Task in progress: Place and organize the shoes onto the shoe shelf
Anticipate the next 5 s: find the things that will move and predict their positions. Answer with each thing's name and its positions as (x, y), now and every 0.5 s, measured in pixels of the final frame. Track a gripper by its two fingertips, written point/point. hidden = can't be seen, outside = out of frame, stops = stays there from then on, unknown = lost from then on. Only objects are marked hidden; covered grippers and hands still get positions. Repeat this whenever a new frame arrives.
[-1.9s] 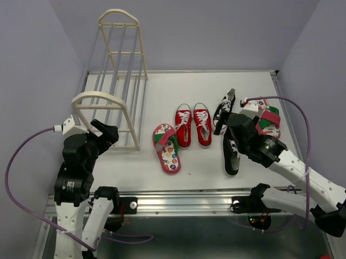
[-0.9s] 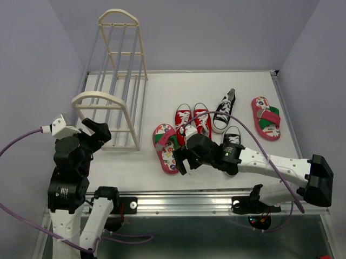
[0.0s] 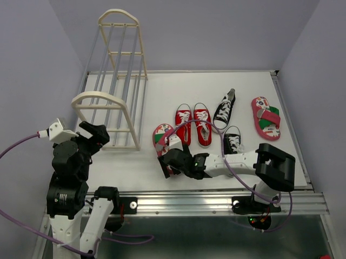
pink patterned sandal: (167, 148) (165, 144) (164, 140) (164, 136) (171, 137) (172, 138) (165, 131) (157, 125) (157, 122) (146, 124) (138, 121)
robot's left gripper: (86, 137)/(103, 125) (86, 137)/(103, 125) (86, 137)/(103, 125) (85, 138)/(102, 125) (84, 138)/(101, 125) (83, 138)/(100, 125) (83, 136)/(100, 123) (83, 135)/(100, 122) (83, 134)/(101, 122) (85, 131)/(102, 120) (89, 128)/(107, 117)
robot's right gripper: (164, 168)/(181, 160) (163, 166)/(179, 158) (163, 158)/(180, 152) (163, 153)/(177, 148) (171, 152)/(185, 145) (173, 152)/(187, 145) (177, 148)/(191, 140) (165, 142)/(176, 130) (166, 140)/(174, 127) (158, 141)/(163, 127) (152, 133)/(156, 120)

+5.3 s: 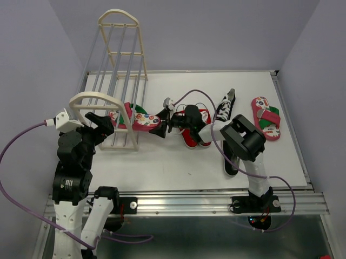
pink patterned sandal: (135, 118) (128, 118) (123, 120) (122, 123) (123, 125) stops
pink patterned sandal: (267, 118) (267, 118) (267, 118) (267, 118) (267, 118) (267, 118) (267, 118) (267, 118) (261, 118) (253, 119) (244, 112)
robot's left gripper: (91, 127)/(109, 116) (95, 125)/(112, 115) (95, 122)/(112, 113) (98, 121)/(116, 113) (97, 121)/(115, 113) (97, 122)/(114, 113) (101, 120)/(117, 112) (103, 120)/(119, 112) (105, 120)/(122, 112) stops
robot's right gripper: (149, 131)/(152, 118) (142, 129)/(143, 116) (138, 131)/(139, 119) (138, 134)/(139, 120) (140, 135)/(142, 120) (170, 107)/(181, 97) (259, 85)/(275, 93) (273, 108)/(285, 121) (274, 114)/(283, 128) (249, 109)/(257, 122) (238, 106)/(253, 112)

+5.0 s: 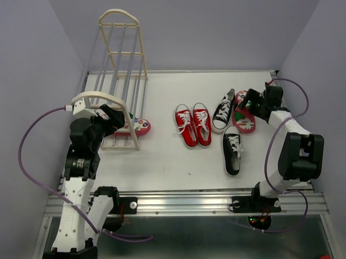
pink patterned sandal: (244, 112) (245, 113) (249, 109) (255, 105) (263, 109) (257, 117) stops
robot's left gripper: (107, 119)/(123, 112) (107, 119)/(123, 112) (106, 119)/(123, 112) (106, 119)/(122, 112) (106, 120)/(122, 112) (105, 121)/(121, 113) (103, 121)/(119, 113) (97, 125)/(113, 114) (93, 126)/(110, 115) (92, 127)/(108, 115) (91, 128)/(107, 116)
robot's right gripper: (238, 106)/(253, 112) (244, 103)/(256, 91) (244, 116)/(247, 112) (255, 103)/(255, 102) (262, 103)/(264, 105) (248, 107)/(260, 116) (248, 98)/(266, 95) (269, 120)/(278, 106) (270, 125)/(275, 111) (268, 126)/(272, 113) (268, 128)/(273, 115)

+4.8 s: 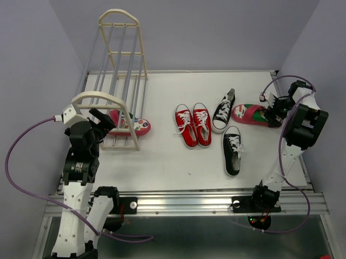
pink patterned sandal: (257, 115) (257, 115) (256, 118) (264, 116) (283, 123) (286, 133) (283, 138) (283, 138) (284, 138) (282, 137) (274, 130)
robot's left gripper: (91, 128)/(107, 116) (91, 128)/(107, 116) (90, 129)/(106, 116) (91, 129)/(107, 116) (91, 128)/(107, 116) (93, 126)/(109, 115) (99, 124)/(114, 113) (103, 122)/(119, 112) (107, 121)/(123, 112) (106, 120)/(122, 112) (104, 121)/(120, 112)
robot's right gripper: (268, 127)/(272, 114) (268, 127)/(273, 115) (266, 129)/(271, 117) (277, 123)/(285, 110) (285, 102)/(295, 90) (291, 80)/(291, 80) (292, 70)/(292, 70) (278, 114)/(279, 115) (271, 119)/(287, 129) (279, 123)/(292, 136) (268, 114)/(269, 115)

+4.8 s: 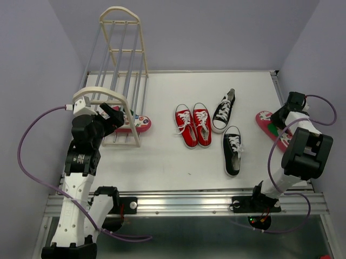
pink patterned sandal: (276, 133) (269, 126) (263, 119) (262, 119) (262, 119) (262, 118) (258, 99) (224, 90) (176, 99) (150, 97) (138, 96)
robot's left gripper: (105, 121)/(121, 112) (103, 121)/(118, 111) (103, 121)/(119, 112) (102, 121)/(118, 111) (101, 122)/(117, 111) (101, 121)/(116, 111) (99, 123)/(115, 113) (100, 126)/(116, 116) (98, 126)/(114, 117) (99, 125)/(116, 117) (102, 125)/(118, 117)
robot's right gripper: (272, 120)/(273, 121) (262, 104)/(264, 109) (253, 102)/(270, 107) (265, 126)/(278, 114) (269, 124)/(279, 113) (271, 112)/(271, 112) (276, 93)/(276, 93) (224, 79)/(225, 79) (174, 91)/(174, 91) (155, 90)/(155, 90) (142, 88)/(143, 88)

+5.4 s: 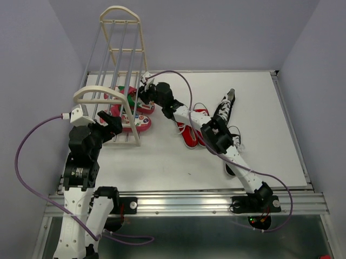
pink patterned sandal: (125, 120) (121, 120) (121, 120) (121, 120) (120, 120) (118, 120) stops
cream shoe shelf: (114, 80) (108, 80) (108, 80) (108, 80) (107, 80) (104, 79) stops
robot's left gripper: (103, 125)/(119, 117) (103, 125)/(119, 117) (103, 126)/(119, 118) (104, 126)/(120, 118) (105, 125)/(121, 117) (106, 125)/(122, 117) (104, 125)/(121, 117) (93, 131)/(110, 122) (84, 132)/(101, 120) stops
robot's right gripper: (134, 93)/(136, 92) (129, 92)/(142, 82) (136, 96)/(149, 87) (157, 95)/(172, 90) (154, 102)/(168, 97) (147, 101)/(161, 96) (152, 101)/(166, 97) (168, 93)/(185, 89) (215, 119)/(234, 122) (225, 139)/(244, 143) (226, 158)/(246, 162)

